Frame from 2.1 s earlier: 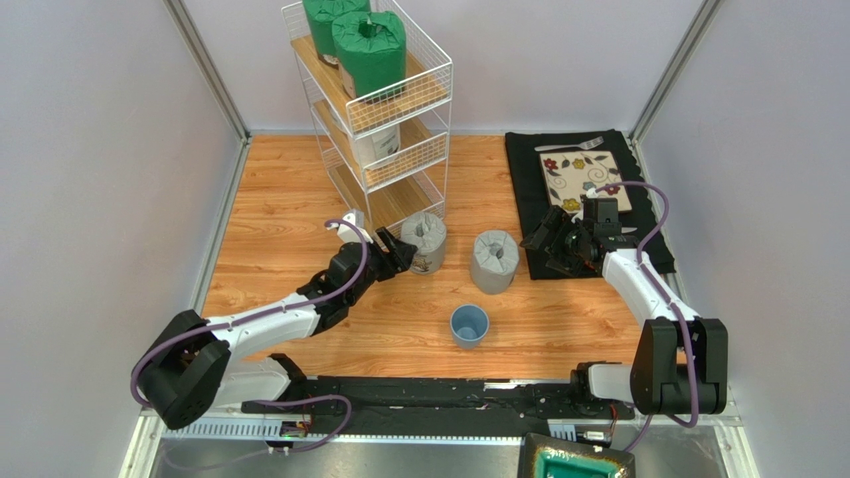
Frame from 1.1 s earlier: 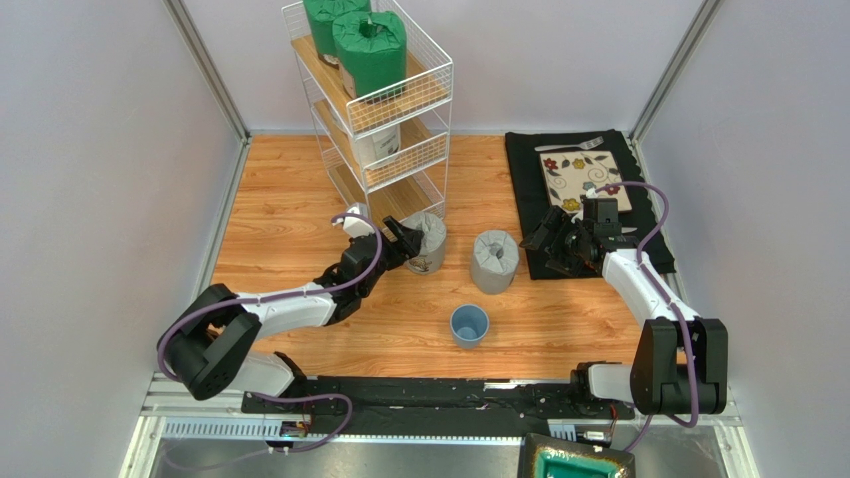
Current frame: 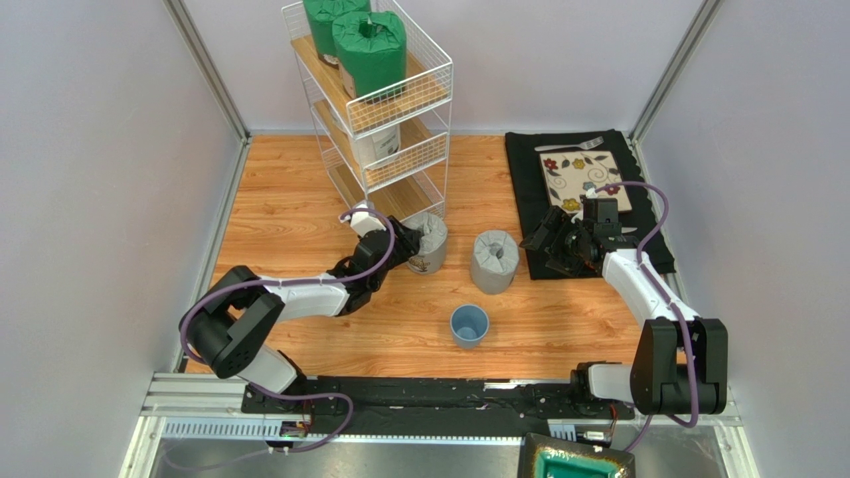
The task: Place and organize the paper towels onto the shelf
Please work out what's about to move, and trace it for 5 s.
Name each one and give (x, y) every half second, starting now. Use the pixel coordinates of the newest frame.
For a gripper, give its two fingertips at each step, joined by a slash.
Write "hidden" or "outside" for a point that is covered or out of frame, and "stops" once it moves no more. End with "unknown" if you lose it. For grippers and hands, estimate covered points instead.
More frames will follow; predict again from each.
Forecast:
gray wrapped paper towel roll: (425, 243) (422, 252) (390, 277) (345, 267) (334, 235) (341, 202) (354, 174) (363, 168) stops
robot's left gripper: (404, 239)/(419, 232) (401, 245)/(412, 241) (370, 269)/(380, 266) (323, 267)/(333, 261) (312, 235)/(320, 229) (319, 201)/(326, 195) (327, 162)/(334, 155) (336, 165)/(343, 159) (341, 160)/(348, 154) (342, 166)/(351, 158) (343, 168)/(360, 150)

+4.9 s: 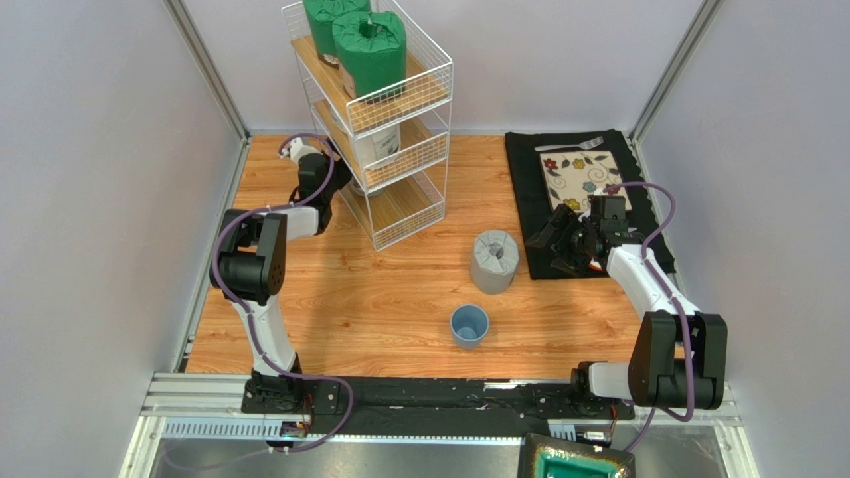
gray wrapped paper towel roll: (494, 262) (494, 262) (494, 262) (494, 262) (494, 262) (494, 262) (494, 262) (494, 262) (492, 264) (480, 270) (446, 284)
robot's left gripper: (343, 168)/(360, 150) (327, 171)/(345, 152) (297, 219)/(319, 201) (369, 262)/(397, 259) (427, 247)/(456, 250) (464, 242)/(491, 248) (467, 245)/(494, 252) (469, 247)/(496, 254) (481, 246)/(492, 249) (466, 255)/(474, 257) (430, 270)/(439, 272)

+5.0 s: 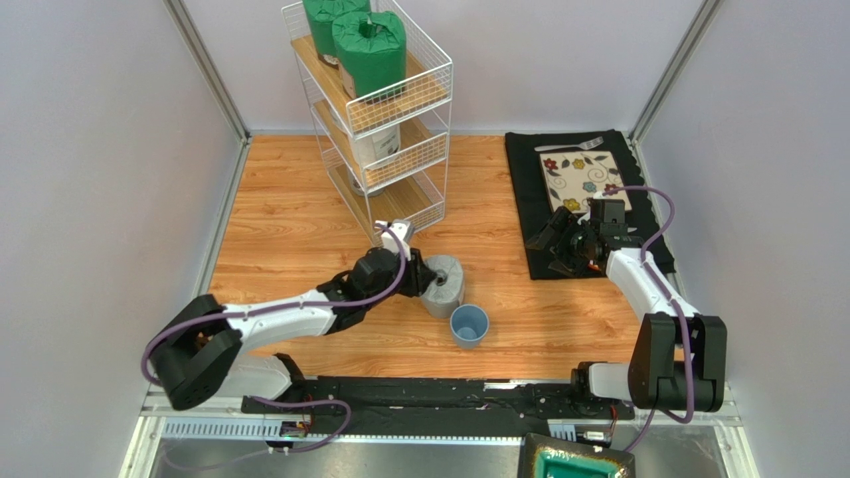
gray wrapped paper towel roll: (442, 285) (390, 287) (350, 266) (342, 239) (351, 210) (368, 196) (379, 192) (382, 194) stops
robot's left gripper: (426, 271)/(435, 273) (365, 278)/(376, 278) (324, 260)/(334, 257) (315, 233)/(325, 229) (329, 198)/(338, 196) (347, 186)/(355, 184) (358, 180)/(365, 177) (360, 185)/(368, 183) (357, 186)/(374, 179) (357, 189)/(379, 179) (341, 196)/(364, 185)

